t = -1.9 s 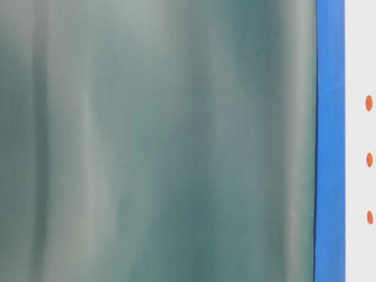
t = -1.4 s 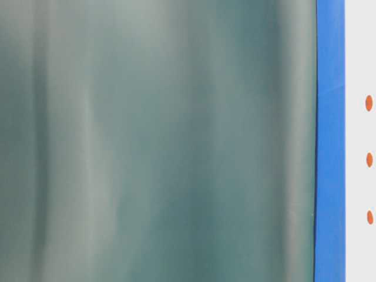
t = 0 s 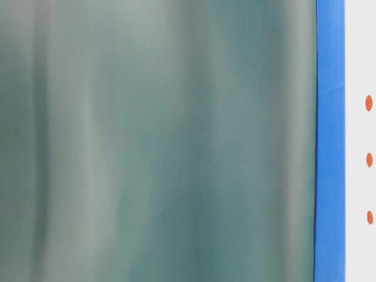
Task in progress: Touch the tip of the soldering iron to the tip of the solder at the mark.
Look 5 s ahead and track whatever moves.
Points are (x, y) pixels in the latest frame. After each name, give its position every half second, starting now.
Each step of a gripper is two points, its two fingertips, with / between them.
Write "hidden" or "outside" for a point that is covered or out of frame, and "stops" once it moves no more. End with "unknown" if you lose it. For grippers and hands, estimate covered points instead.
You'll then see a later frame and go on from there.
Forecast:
red-handled soldering iron: hidden hidden hidden hidden (373, 1) (336, 31) (308, 50) (301, 52) (300, 53) (300, 53) (304, 61)
yellow solder wire: hidden hidden hidden hidden hidden (331, 237) (320, 236) (322, 239) (349, 249) (375, 242) (375, 242)
left gripper: outside outside outside outside outside (325, 268)/(322, 265) (316, 260)/(313, 257) (320, 262)/(317, 259) (344, 281)/(341, 278) outside outside
right gripper: outside outside outside outside outside (325, 20)/(328, 14) (318, 25)/(321, 19) (311, 30)/(314, 24) (310, 31)/(313, 25) (310, 31)/(313, 26) (312, 40)/(316, 34)

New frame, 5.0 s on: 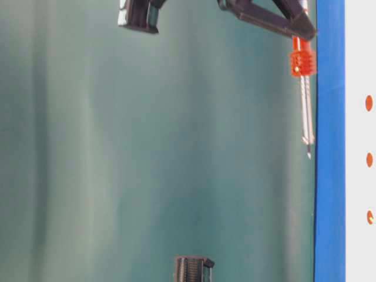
red-handled soldering iron: (303, 59) (324, 88) (346, 117) (347, 118) (347, 118) (347, 118) (347, 118) (347, 118) (347, 118) (347, 118) (338, 116)
yellow solder wire: (375, 242) (375, 245) (375, 248) (375, 248) (375, 248) (375, 248) (375, 248) (375, 248) (374, 249) (349, 257) (324, 264)
right gripper: (311, 38)/(315, 33) (333, 69)/(337, 63) (355, 100)/(358, 93) (355, 100)/(359, 94) (356, 100)/(360, 94) (356, 100)/(360, 94) (356, 100)/(360, 94) (356, 100)/(360, 94) (356, 100)/(360, 94) (356, 101)/(359, 94) (347, 98)/(351, 92)

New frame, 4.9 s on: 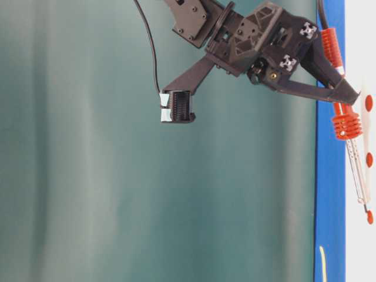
red-handled soldering iron: (345, 120) (305, 96) (301, 80) (297, 63) (296, 52) (309, 53) (322, 55) (342, 63) (348, 63) stops
yellow solder wire: (324, 264) (324, 264) (323, 254) (321, 243) (332, 228) (349, 226) (365, 224) stops
left gripper: outside outside outside outside (336, 234)/(333, 230) (353, 228)/(351, 225) (371, 223)/(368, 219) stops
right gripper: (354, 102)/(358, 96) (313, 79)/(317, 73) (310, 60)/(313, 54) (306, 41)/(309, 35) (306, 29)/(309, 23) (318, 30)/(322, 24) (331, 32)/(334, 26) (350, 43)/(354, 36) (357, 42)/(361, 36) stops

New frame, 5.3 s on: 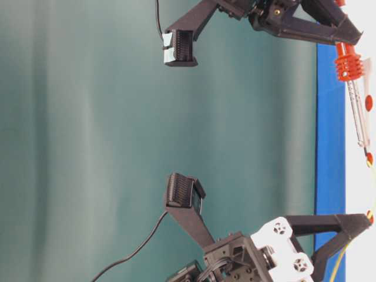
red-handled soldering iron: (348, 63) (348, 63) (348, 63) (348, 63) (327, 49) (300, 31) (309, 26) (314, 23) (314, 23) (317, 22) (337, 19)
yellow solder wire: (364, 223) (364, 223) (363, 223) (339, 236) (334, 240) (335, 241) (327, 233) (319, 206) (331, 184) (337, 188) (338, 187)
left gripper: (371, 222)/(369, 219) (371, 222)/(369, 219) (370, 222)/(368, 219) (337, 250)/(335, 246) (331, 259)/(328, 255) (331, 262)/(328, 258) (326, 247)/(323, 243) (329, 200)/(326, 196) (353, 161)/(351, 158) (365, 159)/(363, 156) (367, 158)/(364, 155)

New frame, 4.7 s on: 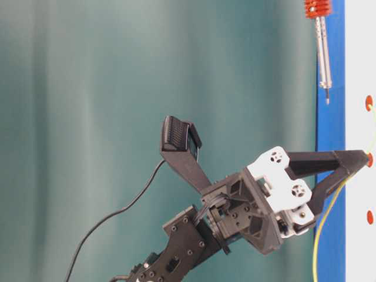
red-handled soldering iron: (320, 21) (349, 18) (352, 21) stops
yellow solder wire: (340, 188) (337, 187) (336, 188) (334, 187) (334, 186) (334, 186) (334, 187) (334, 186) (334, 186) (327, 194) (313, 214)
left gripper: (368, 159)/(366, 156) (365, 157)/(363, 154) (364, 158)/(362, 155) (363, 157)/(361, 154) (363, 156)/(361, 152) (364, 157)/(362, 153) (364, 157)/(362, 154) (364, 157)/(362, 153) (364, 156)/(362, 152) (350, 174)/(348, 170) (318, 215)/(315, 211)

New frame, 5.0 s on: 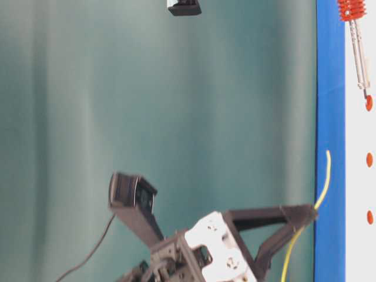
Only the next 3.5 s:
red-handled soldering iron: (354, 23) (330, 22) (305, 21) (302, 19) (368, 14) hidden hidden hidden
yellow solder wire: (313, 214) (315, 222) (317, 231) (318, 237) hidden hidden hidden hidden
left gripper: (318, 214)/(316, 210) (314, 238)/(312, 234) (311, 262)/(308, 258) (308, 281)/(305, 277) outside outside outside outside

